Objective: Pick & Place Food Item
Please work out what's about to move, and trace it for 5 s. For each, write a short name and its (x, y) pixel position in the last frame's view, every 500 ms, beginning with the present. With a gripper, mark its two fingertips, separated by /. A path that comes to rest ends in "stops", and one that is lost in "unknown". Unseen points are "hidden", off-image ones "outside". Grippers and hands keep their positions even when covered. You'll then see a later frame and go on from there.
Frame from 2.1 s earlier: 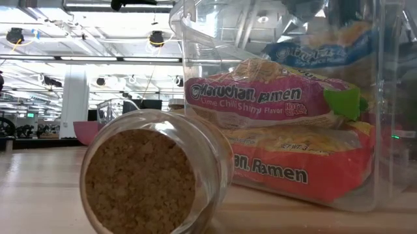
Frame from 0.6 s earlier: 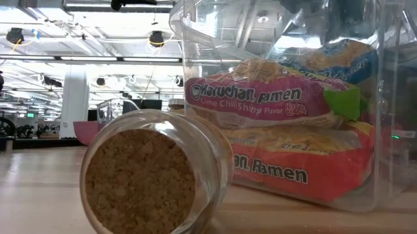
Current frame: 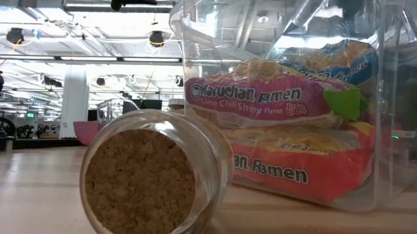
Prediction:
robot's left gripper: (157, 3)/outside (157, 2)/outside outside outside outside outside outside outside stops
robot's right gripper: (337, 11)/(344, 22) outside outside outside outside outside outside outside outside outside outside

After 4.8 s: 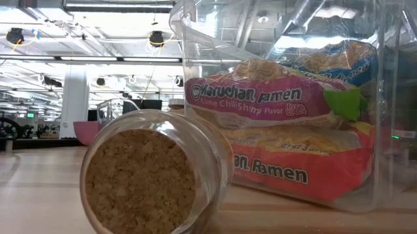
maroon roast beef ramen packet: hidden hidden hidden (274, 1) (280, 14) (281, 31) (281, 39) (281, 46) stops
robot's right gripper: outside outside outside outside outside (277, 9)/(277, 9) (280, 35)/(281, 36) (270, 3)/(280, 17) outside outside outside/(271, 5)

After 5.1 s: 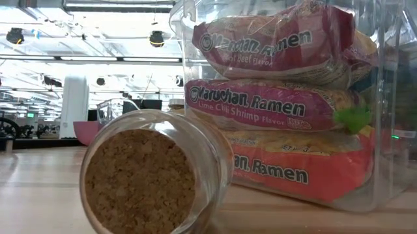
robot's right gripper: outside/(270, 5) outside/(273, 7) (294, 26)/(301, 31) (318, 44)/(325, 47) (347, 49)/(355, 50) (357, 55)/(366, 56) (361, 52)/(372, 53) outside outside outside outside

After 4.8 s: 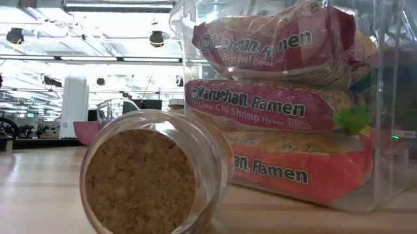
robot's right gripper: outside outside outside outside outside outside outside outside outside (399, 94)/(399, 94) (362, 94)/(362, 94)

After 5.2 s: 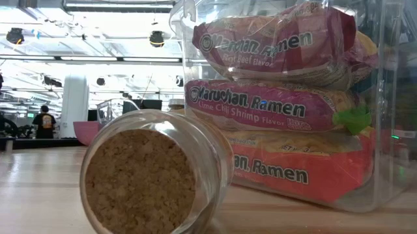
robot's right gripper: (352, 90)/(352, 90) (319, 72)/(319, 72) (280, 33)/(280, 33) (276, 34)/(276, 34) (259, 7)/(259, 7) outside outside outside outside outside outside

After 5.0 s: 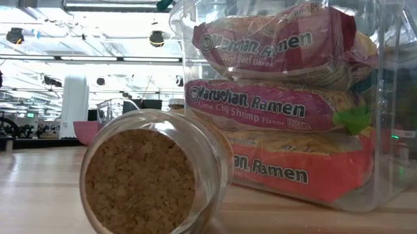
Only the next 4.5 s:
teal plastic utensil: (169, 1) (169, 1) (166, 1) (161, 1) (155, 2) (154, 17) (153, 40) (152, 65) (151, 91) hidden
robot's left gripper: outside outside outside outside (168, 3)/(168, 3) (163, 18)/(163, 18) (162, 40)/(162, 40) (161, 85)/(161, 85) (163, 92)/(163, 92) (156, 118)/(156, 118)
robot's right gripper: outside outside outside outside outside/(201, 11) outside outside outside outside outside

